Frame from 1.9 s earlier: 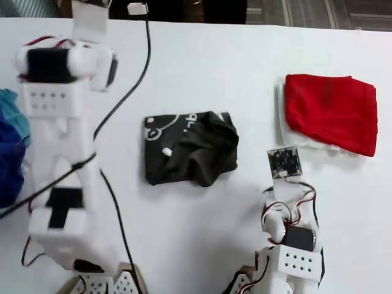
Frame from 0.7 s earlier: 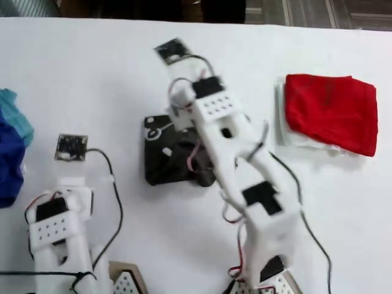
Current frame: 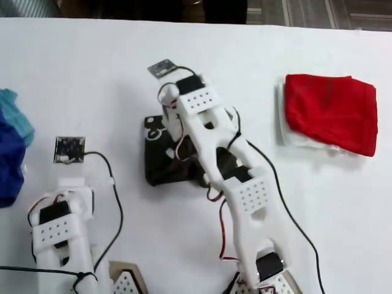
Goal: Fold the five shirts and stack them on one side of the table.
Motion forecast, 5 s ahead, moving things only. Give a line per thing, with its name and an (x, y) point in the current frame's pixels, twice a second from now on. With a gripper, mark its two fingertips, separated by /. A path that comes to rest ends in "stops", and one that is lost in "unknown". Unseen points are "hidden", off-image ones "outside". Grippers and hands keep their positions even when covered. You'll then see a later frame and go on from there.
right gripper: (185, 140)/(202, 130) (192, 149)/(204, 142) (199, 157)/(207, 153) (193, 149)/(206, 141) (198, 156)/(209, 149) (204, 158)/(213, 153) (206, 155)/(218, 147) (209, 157)/(221, 148) (213, 168)/(223, 161) (217, 179)/(225, 173) (222, 162)/(233, 155)

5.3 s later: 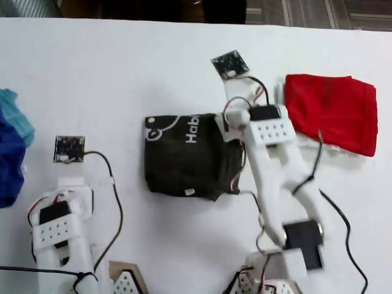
dark green printed shirt: (192, 156) (192, 156) (193, 151) (194, 148) (194, 148) (194, 148) (194, 148) (194, 148) (194, 144) stops
right gripper: (226, 135)/(240, 129) (225, 130)/(236, 126) (224, 121)/(231, 118) (224, 117)/(233, 112) (231, 116)/(243, 109) (227, 145)/(240, 137) (224, 192)/(238, 182) (217, 198)/(232, 186) (228, 182)/(235, 176) (227, 175)/(236, 168) (226, 165)/(234, 158)

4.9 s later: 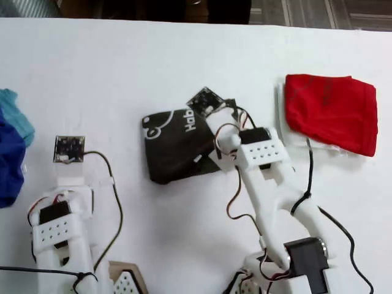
right gripper: (225, 164)/(233, 157) (231, 171)/(241, 159) (243, 166)/(248, 158) (236, 163)/(241, 156) (224, 161)/(230, 154) (207, 159)/(215, 153) (194, 170)/(202, 164) (184, 146)/(191, 140) (172, 132)/(181, 126) (182, 122)/(195, 116) (208, 120)/(224, 113)

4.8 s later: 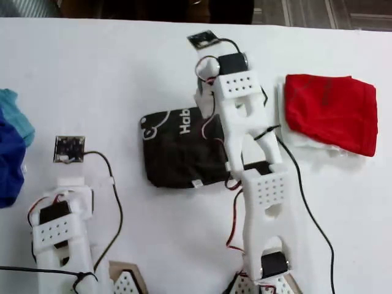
dark green printed shirt: (192, 146) (192, 146) (195, 143) (214, 125) (244, 109) (299, 98) (322, 104) (328, 103) stops
right gripper: (208, 115)/(225, 108) (209, 127)/(222, 121) (213, 132)/(222, 129) (228, 114)/(236, 110) (254, 100)/(261, 95) (306, 97)/(313, 92) (342, 100)/(349, 95) (355, 99)/(361, 95) (352, 103)/(361, 98) (358, 86)/(373, 82) (356, 85)/(374, 83)

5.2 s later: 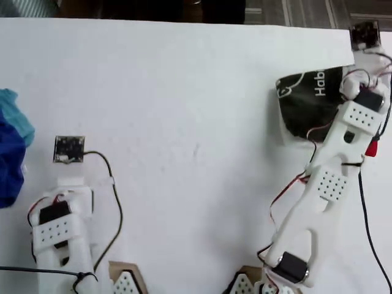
royal blue shirt: (10, 159) (10, 159) (10, 159) (10, 159) (10, 159) (10, 159) (10, 159) (10, 159) (10, 159) (7, 150) (6, 146)
left gripper: (75, 195)/(83, 195) (75, 195)/(83, 195) (75, 195)/(83, 195) (75, 195)/(83, 195) (75, 195)/(83, 195) (75, 195)/(83, 195) (75, 195)/(83, 195) (75, 195)/(83, 195) (62, 194)/(71, 195) (24, 190)/(35, 192) (11, 188)/(31, 194)
right gripper: (352, 91)/(369, 89) (351, 99)/(366, 97) (358, 74)/(372, 74) (357, 64)/(371, 65) (357, 47)/(372, 45) (313, 79)/(326, 76) (244, 138)/(254, 135) (215, 169)/(223, 166) stops

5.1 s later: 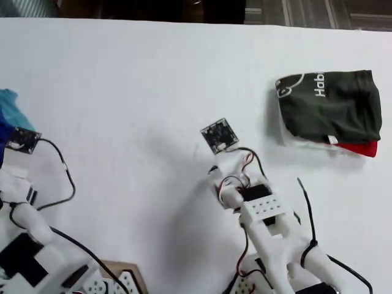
royal blue shirt: (6, 146) (6, 145) (6, 145) (9, 146) (11, 143) (29, 136) (38, 143) (48, 151) (56, 156) (56, 158) (60, 147)
teal shirt: (14, 118) (14, 118) (14, 118) (14, 118) (13, 118) (14, 126) (14, 142) (14, 147) (14, 149) stops
left gripper: (10, 187)/(32, 195) (10, 183)/(26, 188) (10, 179)/(20, 182) (4, 169)/(11, 171) (32, 143)/(39, 146) (70, 113)/(76, 117) (89, 121)/(95, 126) (81, 171)/(87, 176) (72, 193)/(79, 198) (58, 168)/(66, 171) (89, 113)/(96, 116)
right gripper: (213, 171)/(221, 167) (213, 171)/(221, 167) (213, 171)/(221, 167) (213, 170)/(221, 166) (213, 170)/(221, 166) (214, 168)/(221, 164) (221, 165)/(228, 162) (201, 141)/(209, 137) (161, 122)/(171, 118) (164, 107)/(173, 104) (216, 90)/(226, 89)

